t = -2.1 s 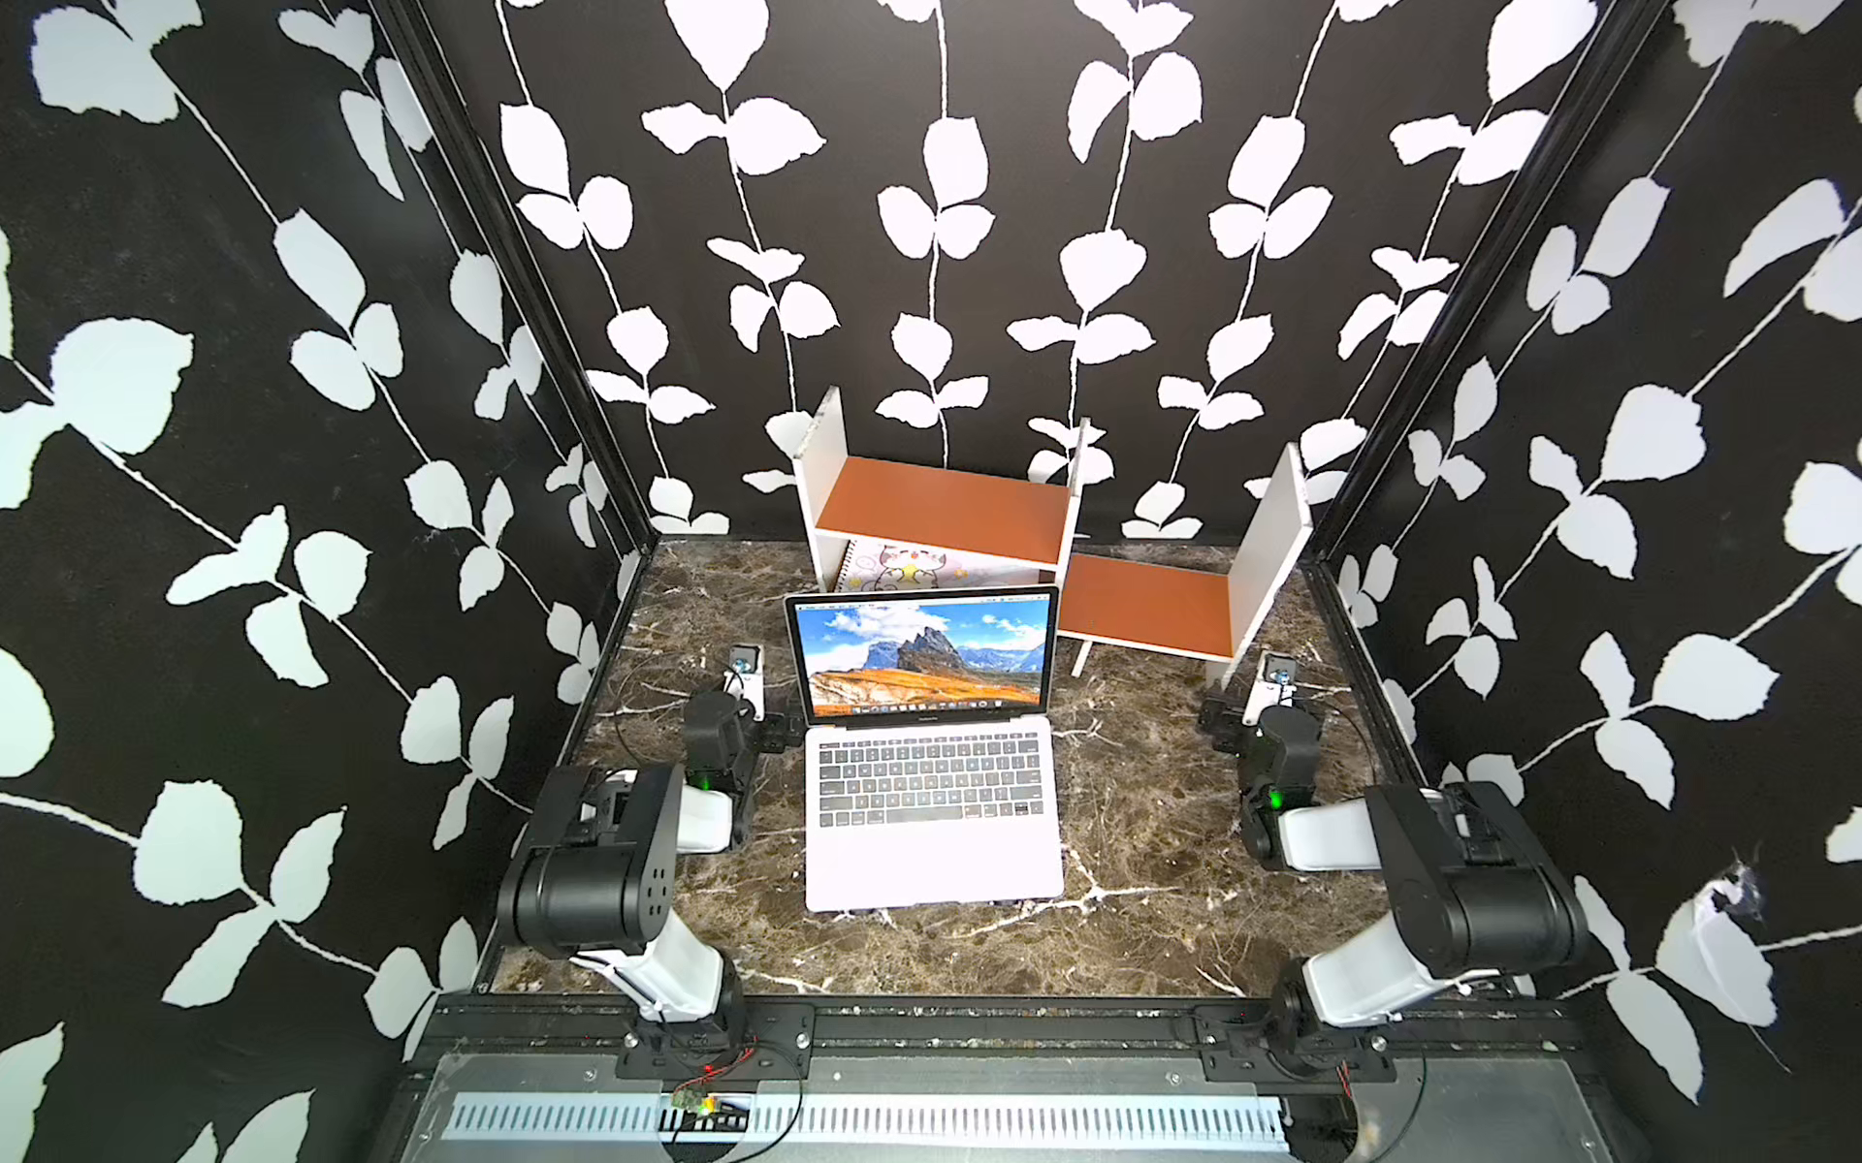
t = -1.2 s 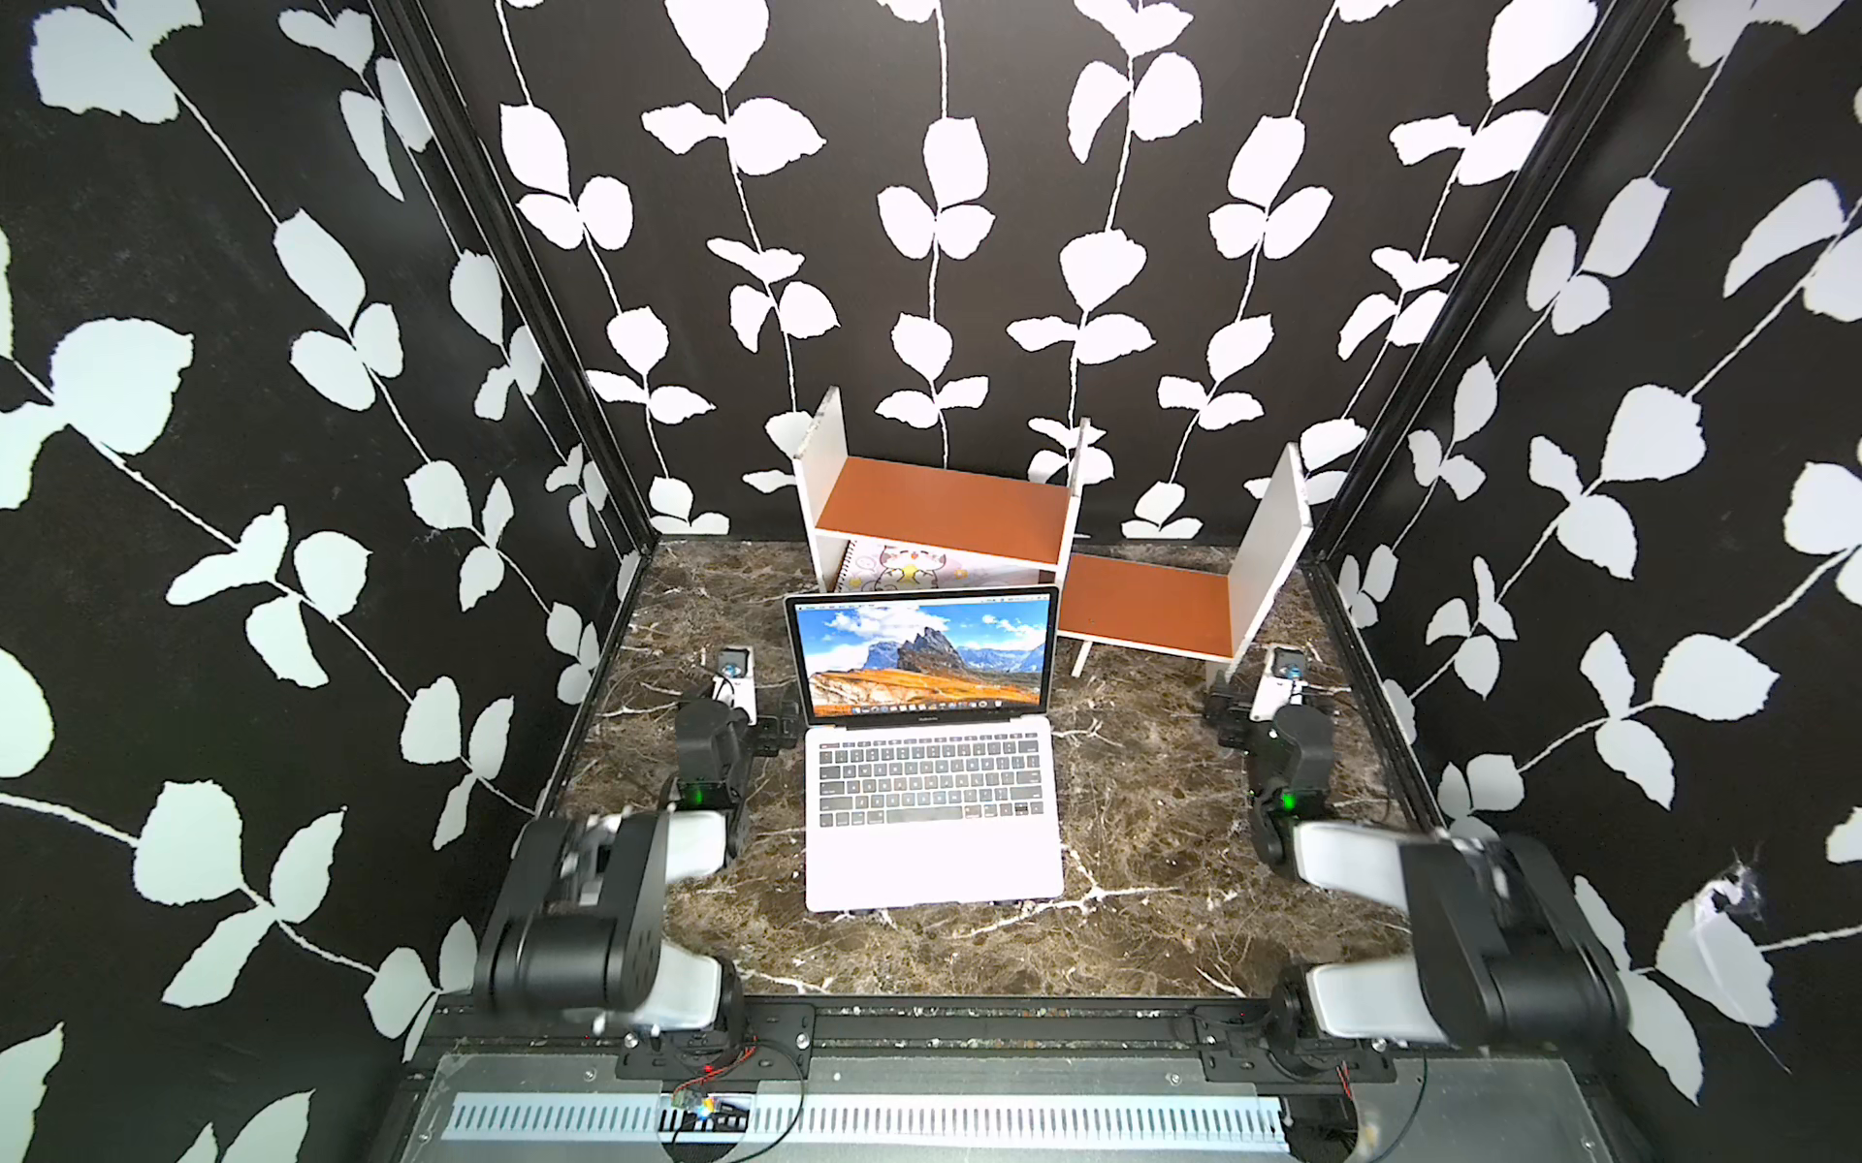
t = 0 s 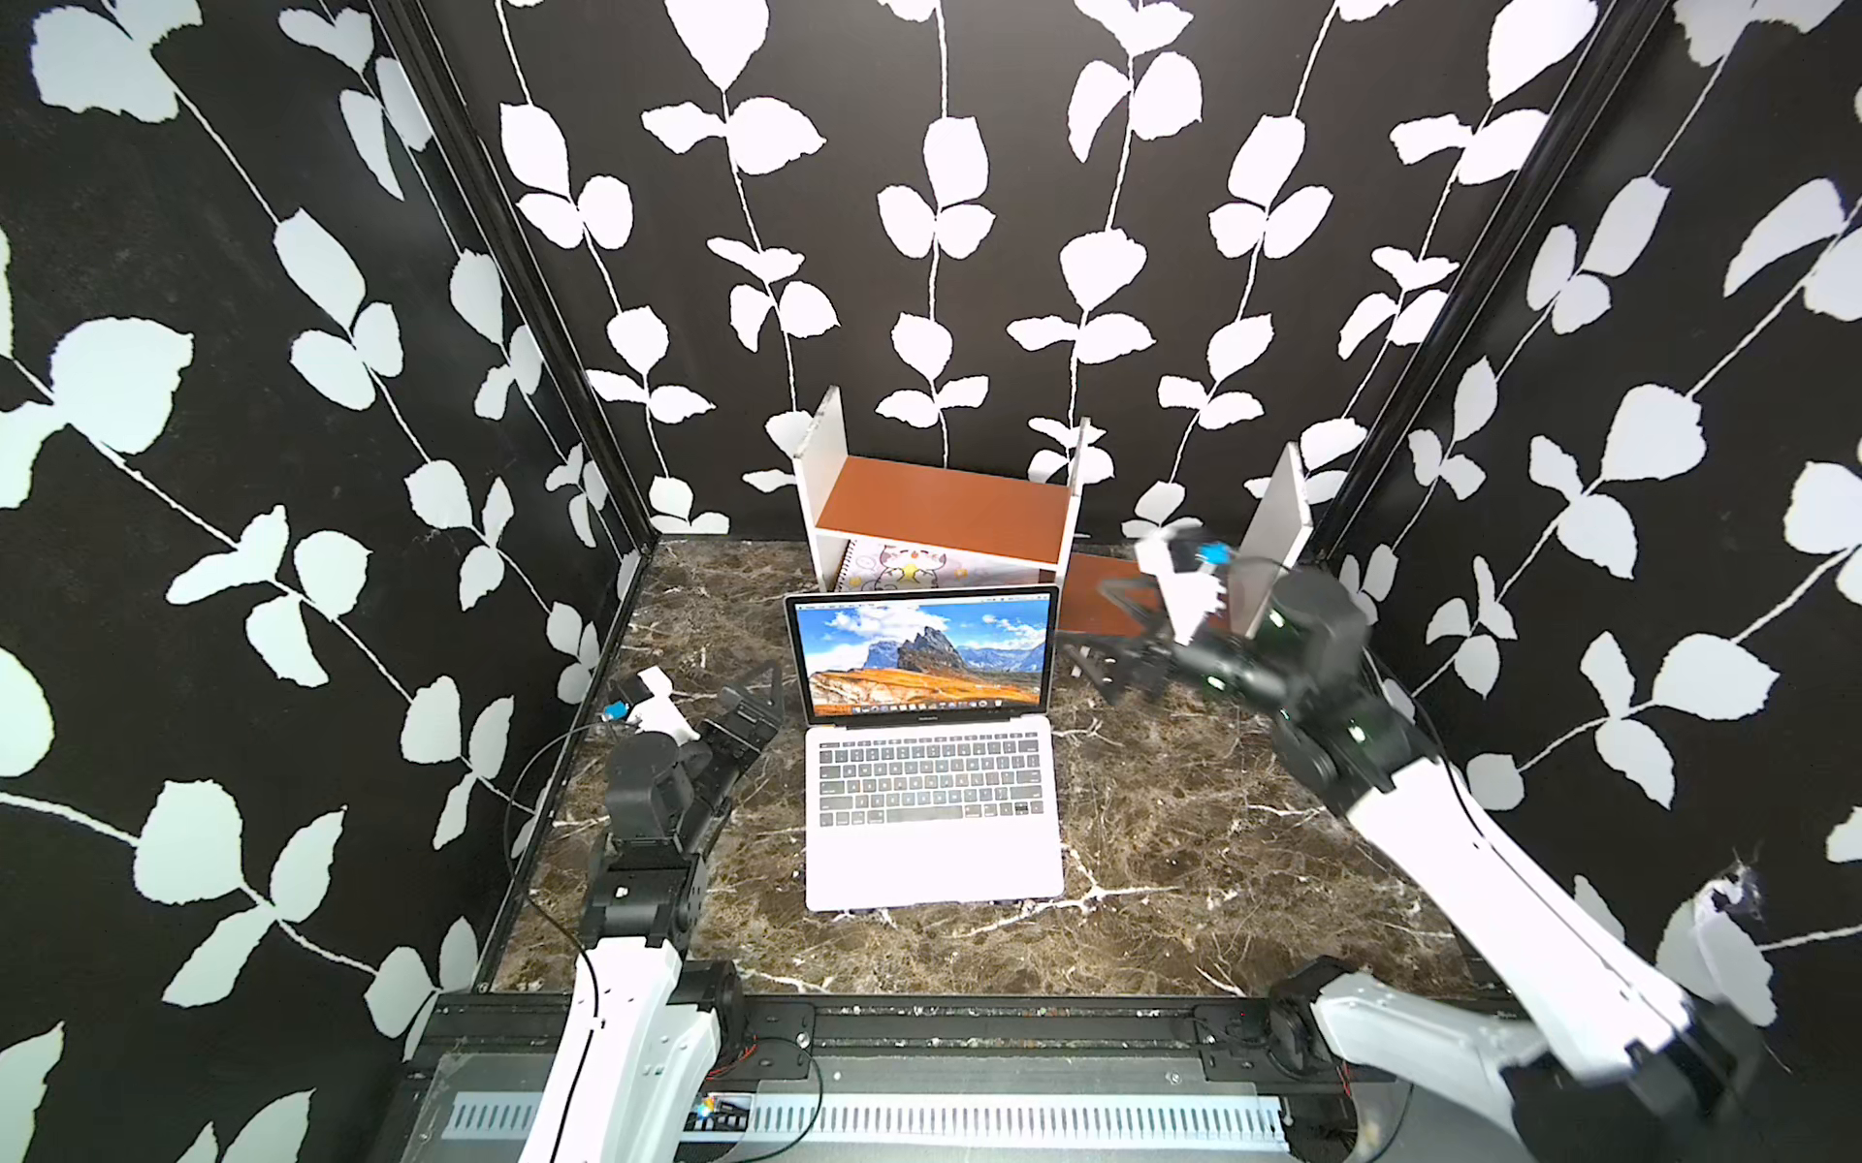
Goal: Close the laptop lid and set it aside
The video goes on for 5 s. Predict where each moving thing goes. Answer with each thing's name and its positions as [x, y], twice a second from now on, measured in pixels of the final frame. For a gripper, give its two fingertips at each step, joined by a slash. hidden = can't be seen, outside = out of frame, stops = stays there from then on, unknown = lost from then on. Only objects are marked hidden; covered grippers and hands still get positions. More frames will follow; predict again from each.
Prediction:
silver laptop: [928, 747] [928, 747] [928, 747] [928, 747] [928, 756] [929, 784] [931, 802] stops
robot's left gripper: [739, 711]/[774, 668] [741, 699]/[772, 660] [747, 695]/[778, 655] [744, 686]/[777, 648] [725, 657]/[762, 621] [712, 631]/[741, 587] [746, 647]/[769, 599] [798, 657]/[823, 613] [802, 648]/[827, 607] [803, 665]/[829, 624] [816, 695]/[842, 655]
robot's right gripper: [1053, 639]/[1096, 589] [936, 635]/[949, 547] [929, 644]/[943, 563] [927, 665]/[931, 593] [934, 684]/[934, 620] [935, 771]/[932, 705] [937, 839]/[934, 768] [942, 817]/[953, 722] [926, 654]/[929, 652] [923, 742]/[927, 739] [928, 801]/[934, 797]

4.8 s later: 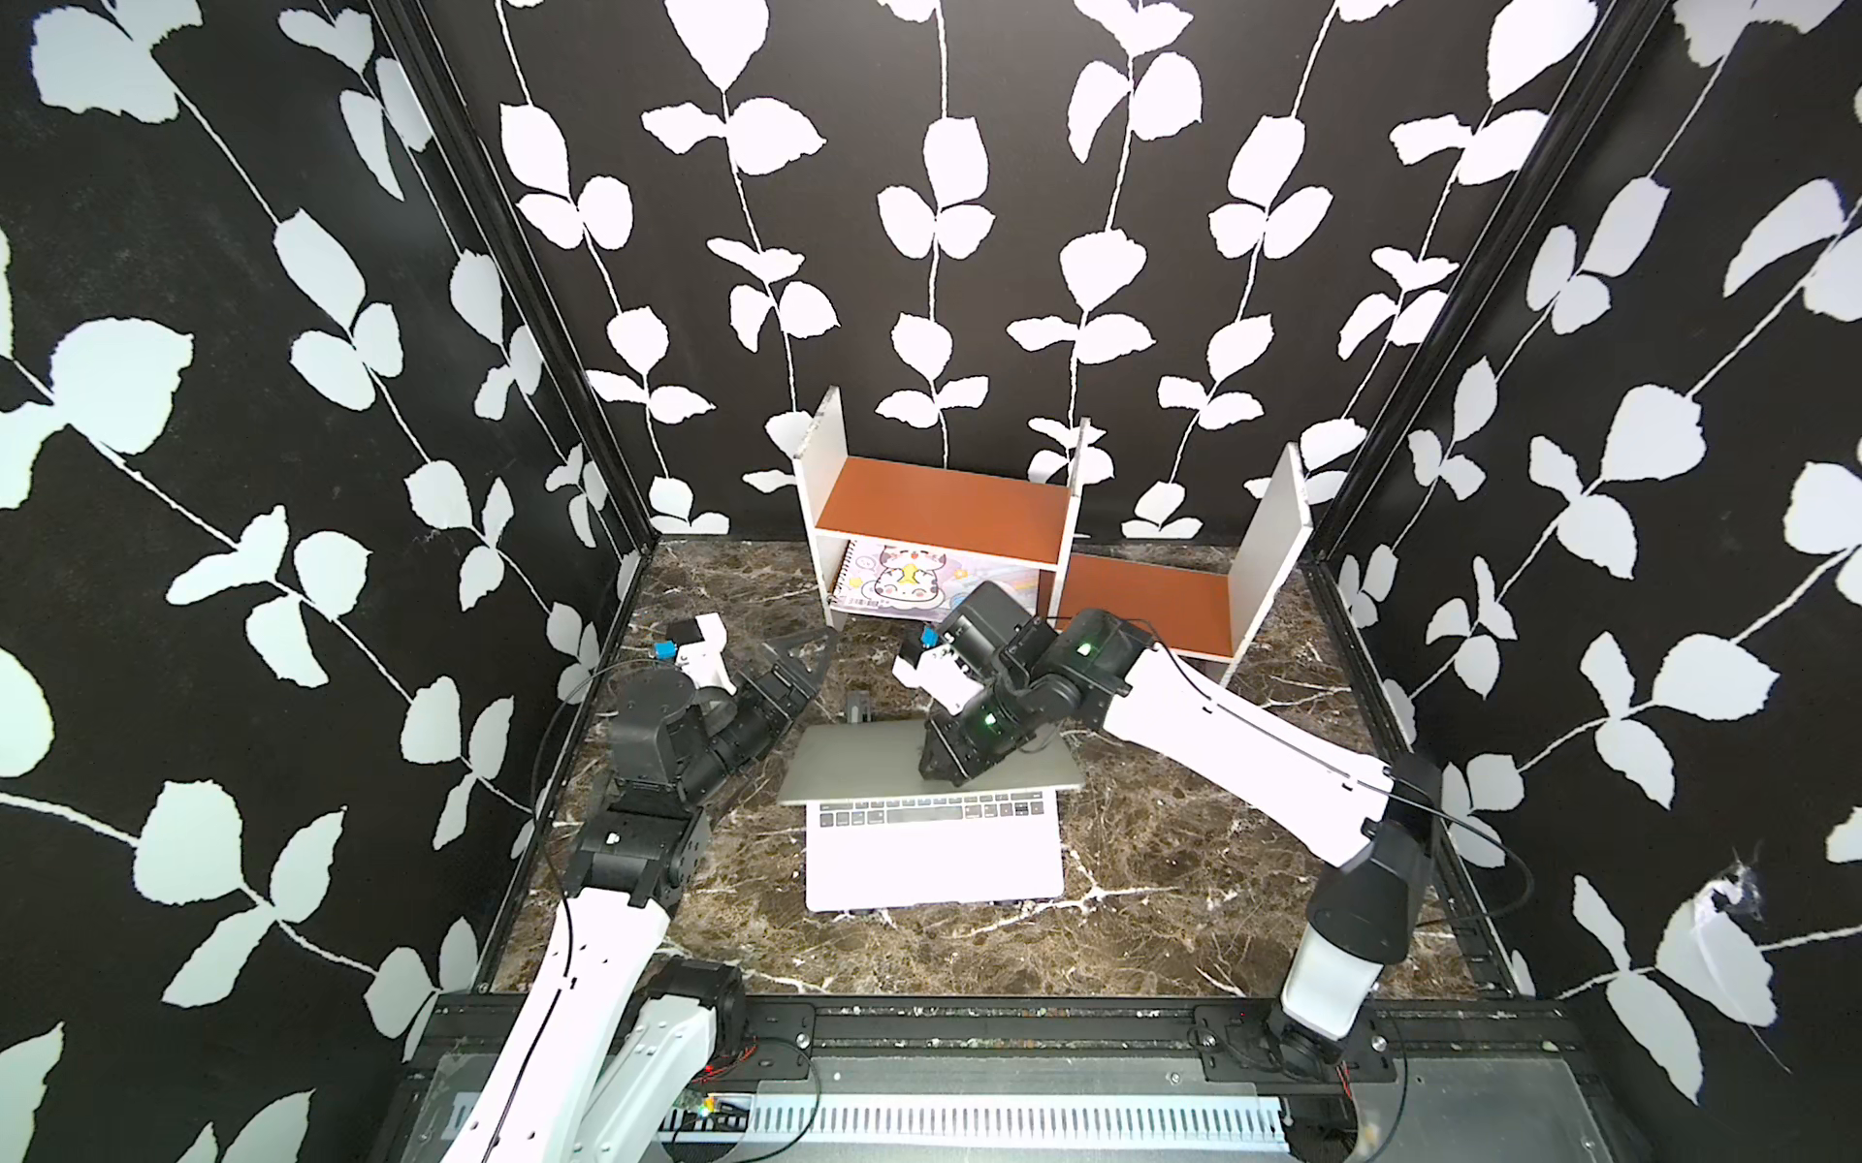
silver laptop: [931, 805] [934, 811] [934, 814] [934, 814] [934, 814] [928, 814] [919, 811] [931, 797] [928, 802] [924, 748] [947, 622]
robot's left gripper: [809, 679]/[834, 638] [825, 747]/[855, 707] [833, 779]/[864, 739] [804, 766]/[849, 737] [776, 801]/[835, 773] [789, 802]/[846, 775] [803, 803]/[857, 776] [814, 796]/[864, 768] [812, 790]/[862, 763] [692, 658]/[768, 638] [718, 602]/[754, 596]
robot's right gripper: [923, 775]/[929, 772] [944, 813]/[951, 810] [947, 819]/[953, 816] [991, 770]/[1008, 764] [1051, 777]/[1073, 781] [1012, 775]/[1025, 781] [1004, 771]/[1013, 778] [995, 733]/[1000, 739] [991, 747]/[995, 750] [1007, 703]/[1009, 706] [1056, 609]/[1056, 612]

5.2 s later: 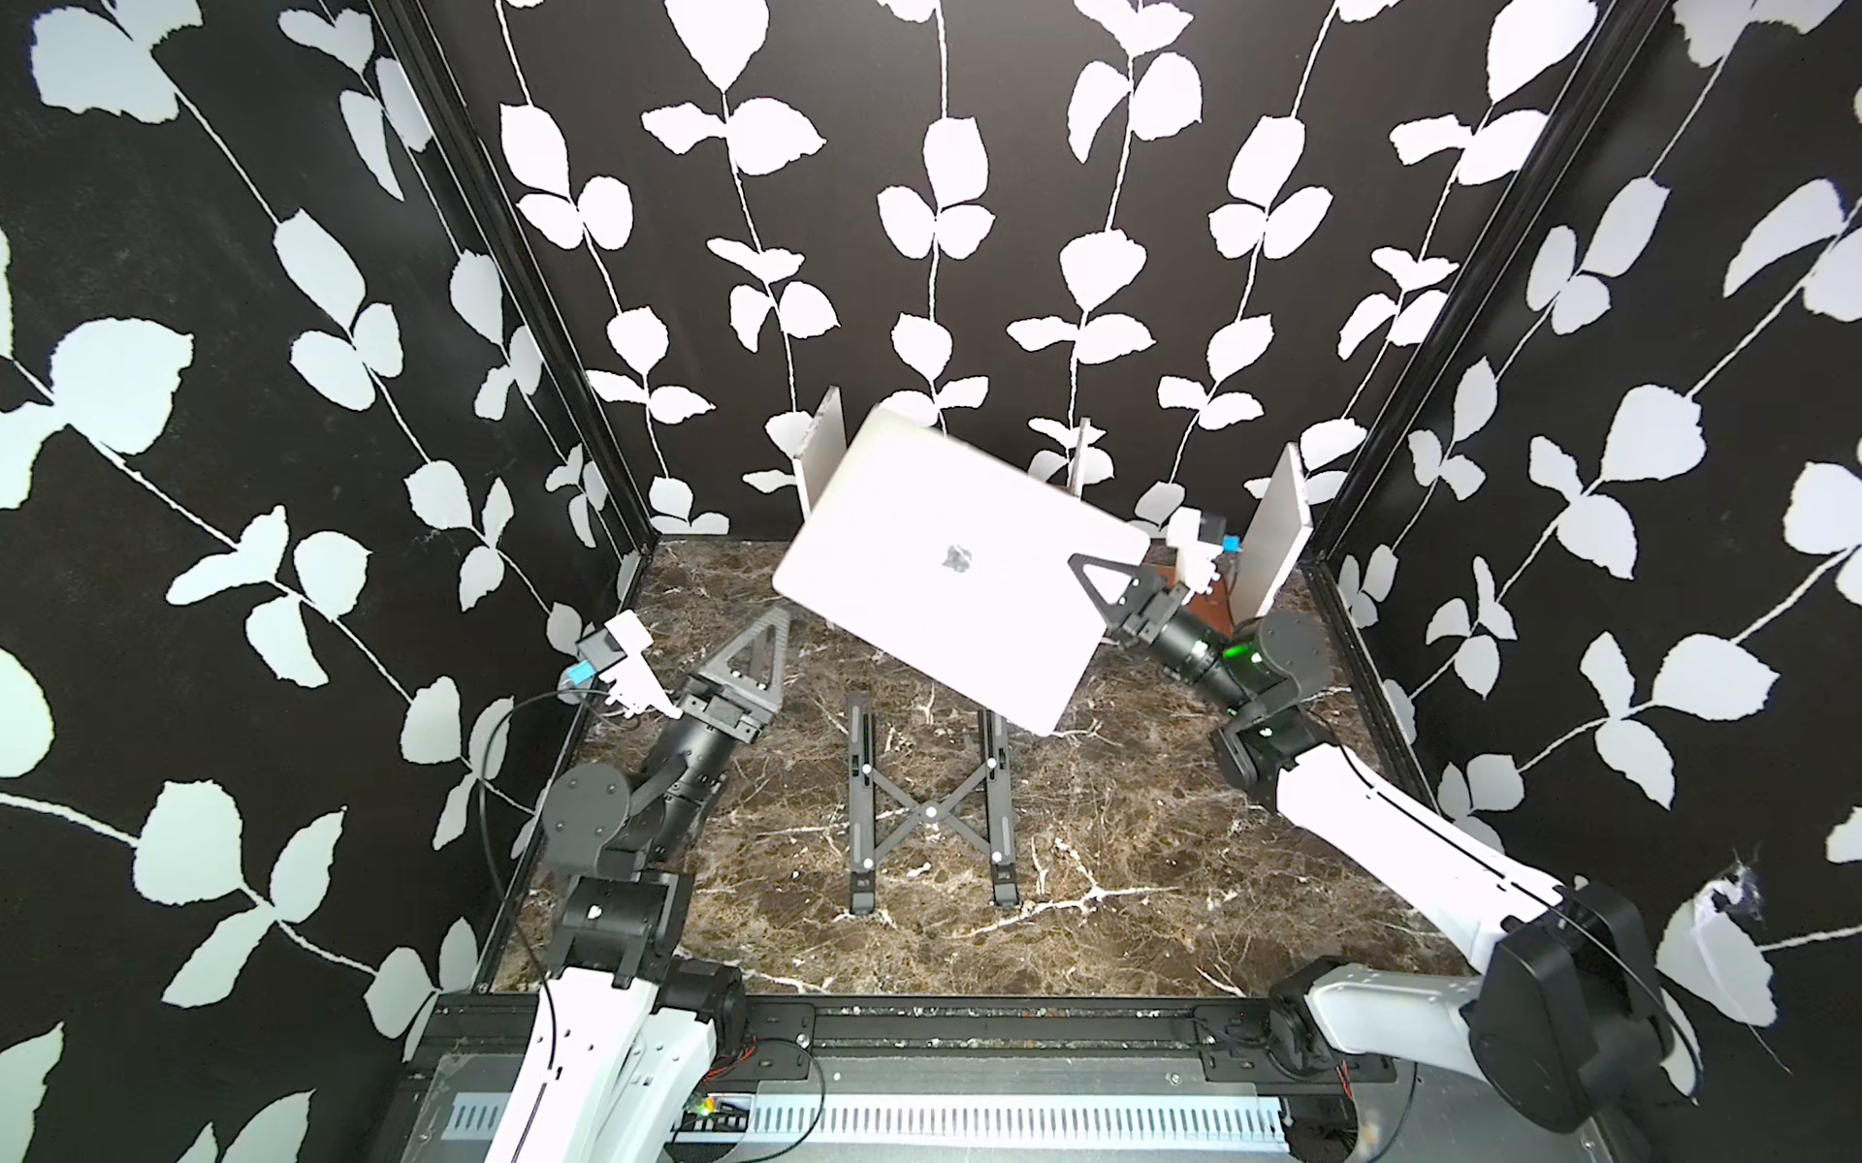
silver laptop: [960, 567] [971, 453] [969, 468] [970, 463] [960, 465] [928, 476] [905, 475] [913, 486] [931, 474] [928, 480] [925, 488]
robot's left gripper: [759, 622]/[782, 611] [854, 577]/[859, 565] [890, 535]/[901, 530] [905, 512]/[908, 510] [907, 507]/[907, 506] [867, 519]/[867, 517] [873, 519]/[873, 516] [880, 523]/[881, 519] [897, 512]/[897, 508] stops
robot's right gripper: [1072, 556]/[1070, 559] [1097, 465]/[1092, 468] [1097, 465]/[1092, 469] [1093, 465]/[1088, 469] [1098, 463]/[1091, 467] [1181, 537]/[1214, 540] [1184, 563]/[1232, 567] [1180, 563]/[1226, 568] [1172, 563]/[1218, 568] stops

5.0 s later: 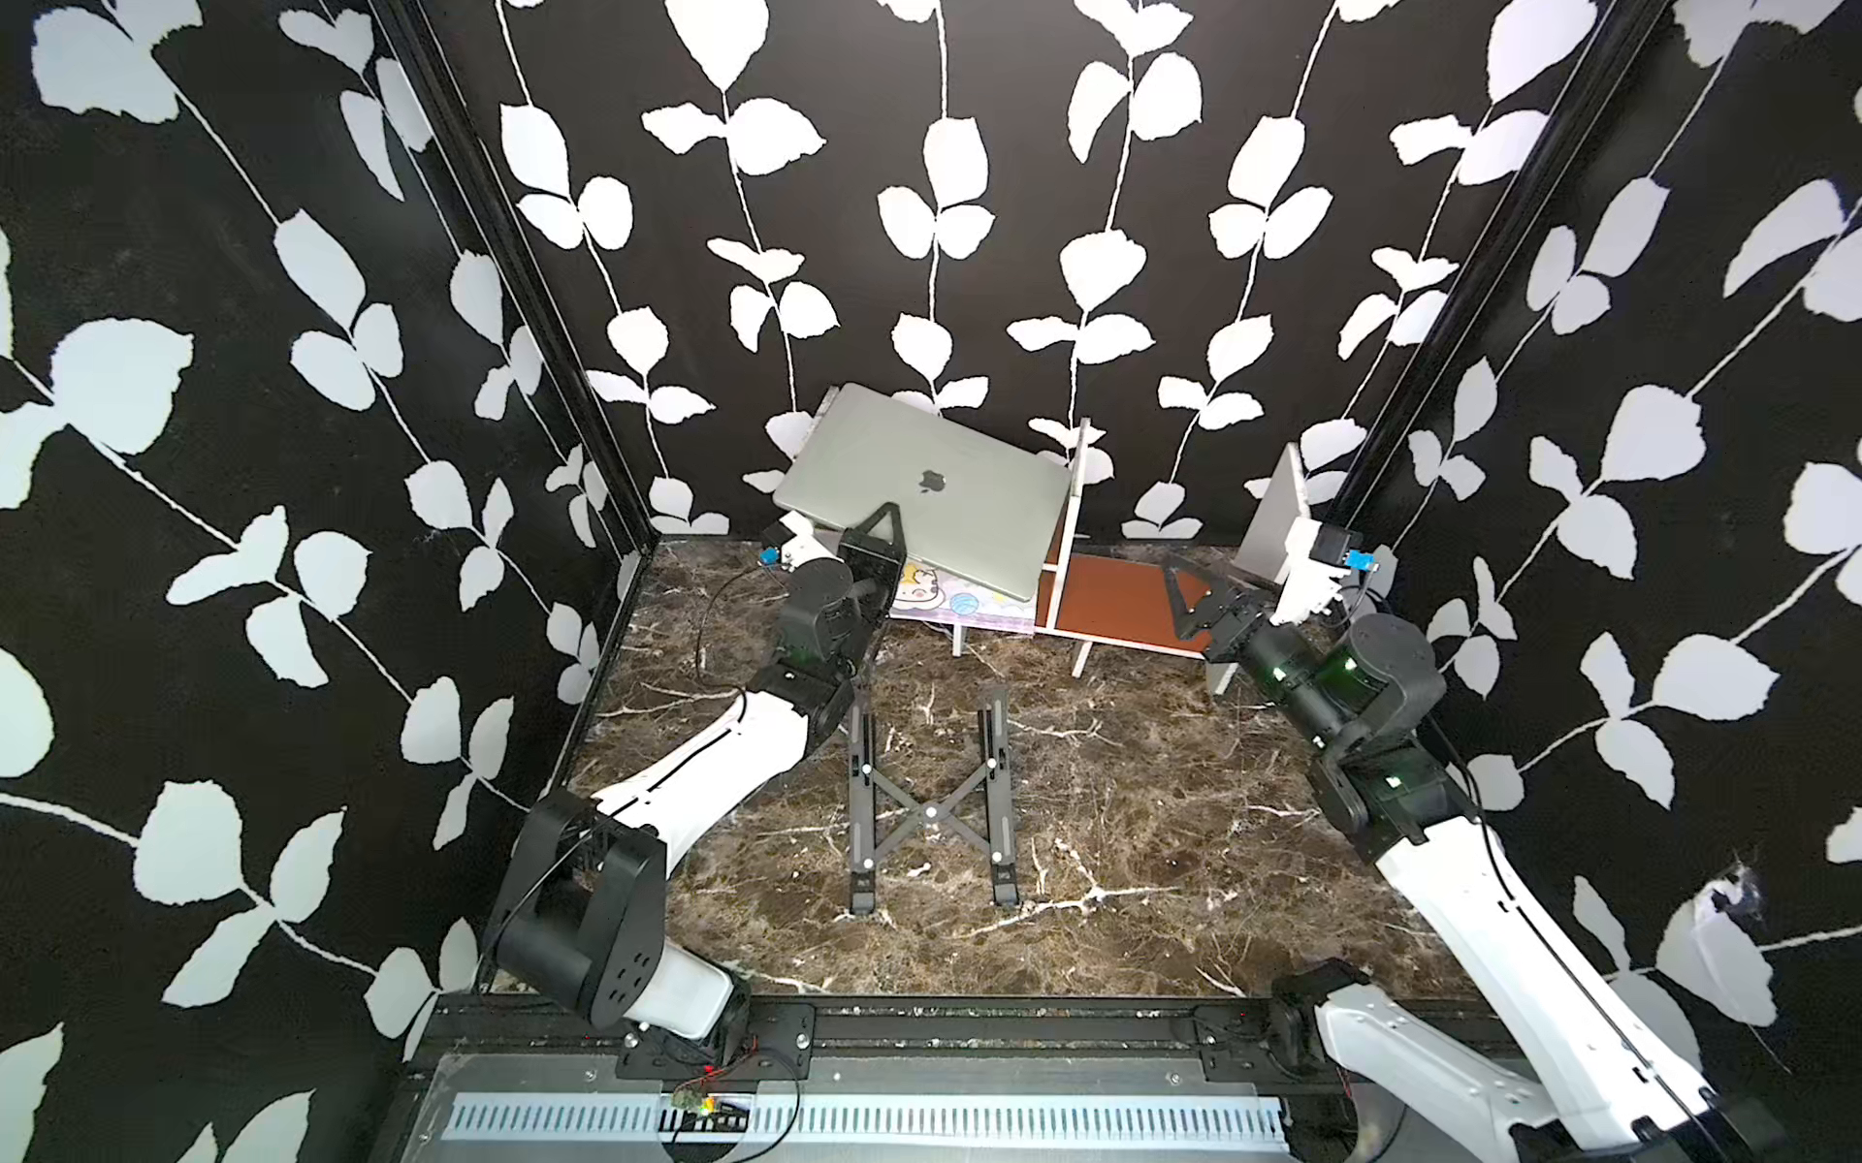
robot's left gripper: [894, 516]/[894, 511] [895, 514]/[895, 509] [889, 515]/[889, 510] [905, 520]/[905, 514] [908, 527]/[909, 522] [908, 546]/[909, 541] [911, 550]/[912, 544] [914, 563]/[915, 527] [881, 601]/[890, 572] [882, 606]/[883, 603] [902, 587]/[904, 583]

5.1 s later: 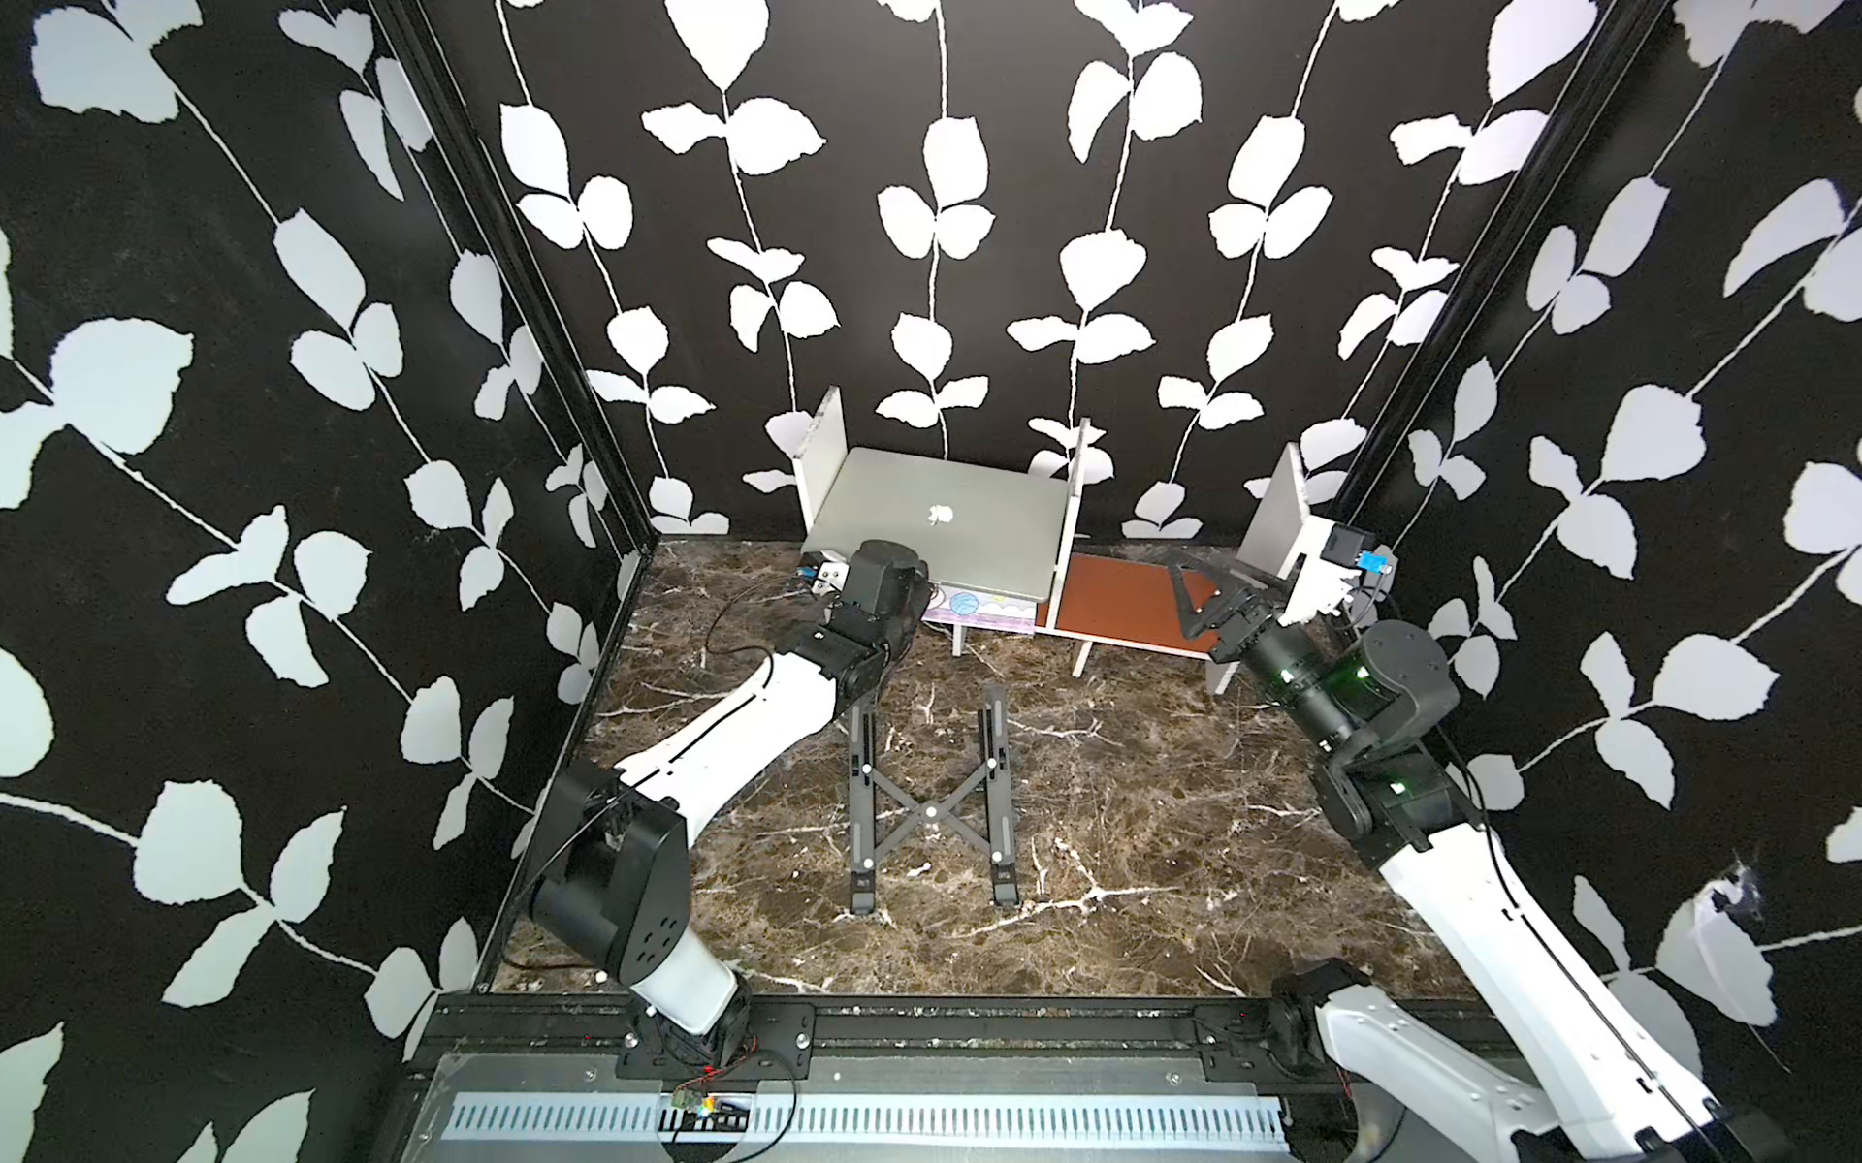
robot's left gripper: [906, 586]/[908, 582] [919, 577]/[921, 572] [932, 575]/[935, 570] [907, 670]/[928, 648] [788, 665]/[868, 669] [716, 717]/[803, 717] [716, 717]/[800, 720] [701, 697]/[783, 698] [697, 714]/[768, 712] [721, 707]/[792, 714] [731, 695]/[803, 707]
robot's right gripper: [1172, 554]/[1213, 557] [1172, 556]/[1214, 559] [1173, 562]/[1215, 566] [1190, 588]/[1240, 588] [1190, 632]/[1250, 634] [1230, 676]/[1311, 699] [1229, 704]/[1305, 721] [1222, 682]/[1297, 696] stops

